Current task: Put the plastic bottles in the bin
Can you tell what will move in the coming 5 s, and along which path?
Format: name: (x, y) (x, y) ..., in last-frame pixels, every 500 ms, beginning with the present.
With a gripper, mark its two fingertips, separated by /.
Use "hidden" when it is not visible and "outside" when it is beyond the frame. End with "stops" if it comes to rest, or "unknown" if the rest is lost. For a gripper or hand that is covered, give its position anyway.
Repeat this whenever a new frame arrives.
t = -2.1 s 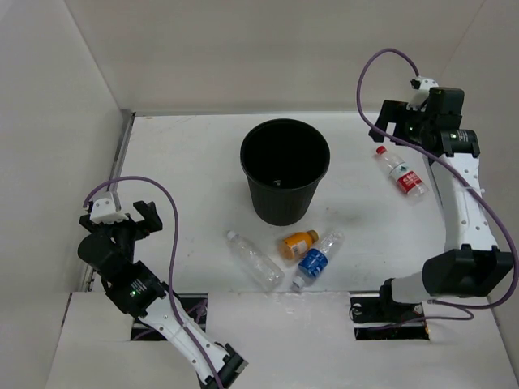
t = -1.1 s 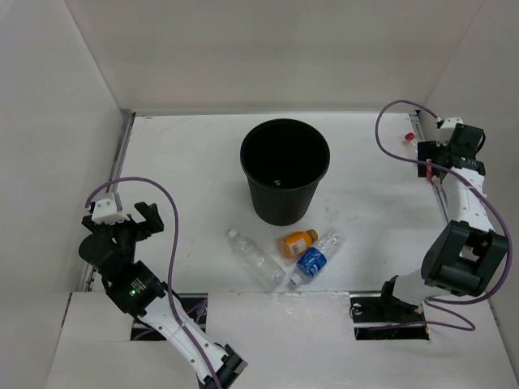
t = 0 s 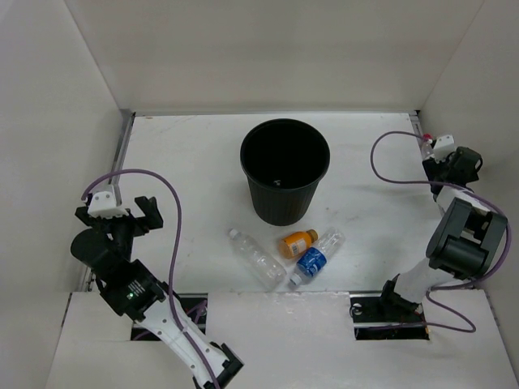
red-label plastic bottle: (436, 165) (436, 165) (436, 165) (436, 165) (436, 164) (435, 163) (435, 161) (425, 172) (409, 191) (385, 218) (381, 243)
robot's left gripper: (118, 203)/(153, 197) (118, 200)/(154, 195) (120, 202)/(157, 197) (119, 200)/(158, 195) (120, 198)/(158, 194) (122, 197)/(160, 194) (122, 196)/(161, 193) (123, 197)/(161, 194) (128, 204)/(164, 200) stops
robot's right gripper: (440, 177)/(467, 170) (435, 170)/(463, 165) (432, 178)/(457, 170) (423, 177)/(450, 170) (425, 175)/(452, 171) (430, 181)/(456, 179) (433, 182)/(452, 180) (429, 168)/(447, 164) (421, 142)/(422, 142) (394, 166)/(425, 157) (381, 229)/(396, 203)

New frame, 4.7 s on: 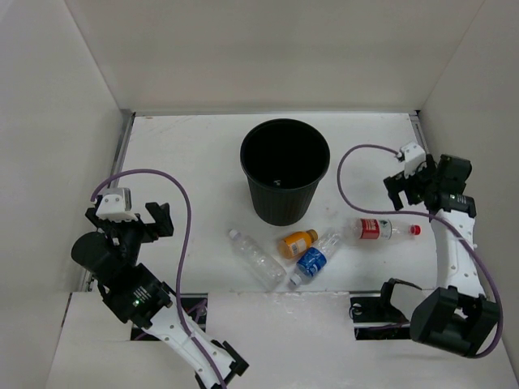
red-label plastic bottle: (382, 229) (381, 254) (383, 279) (382, 274) (384, 269) (382, 262) (384, 263) (388, 266) (394, 268) (413, 212) (422, 143)
robot's left gripper: (132, 206)/(167, 203) (126, 207)/(162, 203) (79, 155)/(118, 150) (255, 129)/(276, 160) (322, 236)/(321, 272) (345, 220)/(346, 253) (383, 236)/(381, 269) (386, 253)/(382, 282) (380, 261)/(377, 276) (393, 217)/(394, 231) (398, 141)/(401, 160)
robot's right gripper: (389, 195)/(414, 180) (378, 251)/(387, 221) (449, 158)/(494, 146) outside (483, 157)/outside (457, 138)/(501, 151) (440, 126)/(479, 135) (452, 110)/(491, 119) (460, 107)/(497, 115) (487, 110)/(517, 120) (506, 115)/outside

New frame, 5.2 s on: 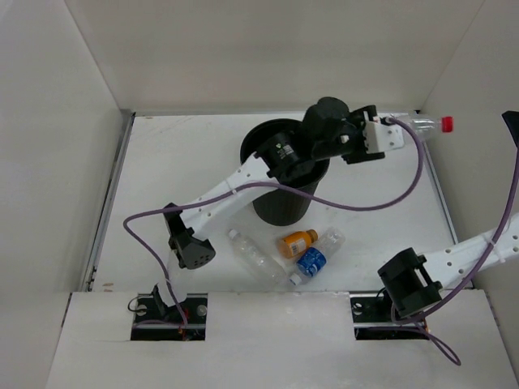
red-label plastic bottle: (402, 131) (311, 119) (291, 143) (287, 175) (284, 190) (280, 187) (280, 181) (281, 177) (279, 168) (279, 161) (279, 154)
black bin: (285, 171) (285, 171) (285, 171) (285, 171) (285, 171) (285, 171) (285, 171) (283, 166) (281, 156) (281, 149) (281, 142)
robot's left gripper: (373, 126)/(376, 144) (291, 114)/(296, 129) (280, 129)/(291, 161) (144, 43)/(181, 66) (63, 99)/(109, 108) (56, 109)/(103, 116) (52, 113)/(100, 119) (48, 116)/(97, 122) (51, 120)/(100, 126) (57, 125)/(104, 132) (59, 126)/(106, 133)
robot's right gripper: (506, 112)/outside outside outside (399, 141)/(434, 128) (354, 240)/(371, 211) (319, 255)/(319, 255) (287, 268)/(287, 268) (281, 234)/(281, 234) (275, 210)/(275, 210) (280, 184)/(280, 184) (281, 247)/(277, 215)

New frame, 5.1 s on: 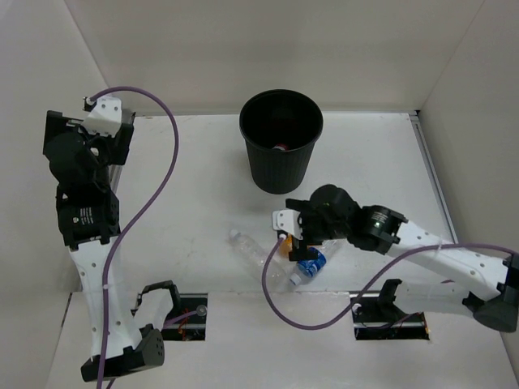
red-label plastic bottle: (279, 152) (279, 152) (279, 152) (279, 152) (279, 152) (274, 167) (274, 165) (274, 164) (274, 164) (274, 164) hidden
orange bottle: (298, 243) (298, 243) hidden hidden (270, 116) (285, 151) hidden hidden hidden hidden hidden
clear unlabelled bottle: (258, 259) (258, 259) (258, 259) (258, 259) (258, 259) (258, 259) hidden hidden hidden hidden (303, 153)
blue-label plastic bottle: (317, 257) (317, 257) (319, 259) (322, 262) stops
black bin: (281, 140) (281, 140) (281, 140) (281, 140) (281, 140) (277, 154) stops
robot's left gripper: (62, 127)/(109, 134) (68, 132)/(114, 140) (65, 138)/(113, 146) (74, 144)/(118, 152) (84, 157)/(126, 164) (132, 156)/(166, 173) (245, 200)/(246, 234) (258, 263)/(236, 285) (277, 253)/(268, 263) (291, 239)/(286, 251) (299, 132)/(300, 150)
robot's right gripper: (290, 252)/(287, 218) (299, 263)/(296, 233) (290, 254)/(288, 239) (249, 231)/(247, 207) (252, 122)/(262, 98) (262, 127)/(278, 98) (403, 49)/(449, 35) (445, 61)/(500, 53) (441, 75)/(495, 67) (422, 71)/(466, 64) (403, 81)/(440, 76)

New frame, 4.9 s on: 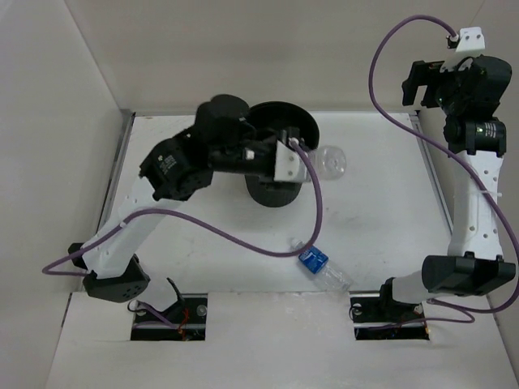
clear unlabelled bottle: (307, 165) (291, 116) (275, 132) (259, 149) (257, 154) stops
blue-label plastic bottle: (320, 266) (320, 266) (320, 266) (320, 266) (314, 266) (307, 265) (237, 233) (271, 137) (280, 121) (275, 147) (275, 147)
robot's left gripper: (311, 163)/(310, 182) (299, 104)/(303, 124) (201, 49)/(231, 79) (39, 98)/(98, 98) (38, 98)/(100, 101) (34, 85)/(101, 93) (9, 89)/(76, 88) (8, 96)/(73, 93) (39, 96)/(96, 99) (97, 110)/(140, 120) (105, 124)/(146, 135)
robot's right gripper: (404, 83)/(441, 79) (403, 80)/(442, 74) (358, 169)/(386, 150) (324, 263)/(337, 239) (307, 267)/(320, 245) (303, 266)/(306, 259) (215, 240)/(218, 224) (238, 101)/(250, 89) (268, 110)/(292, 92) (331, 91)/(361, 78) (314, 120)/(341, 107)

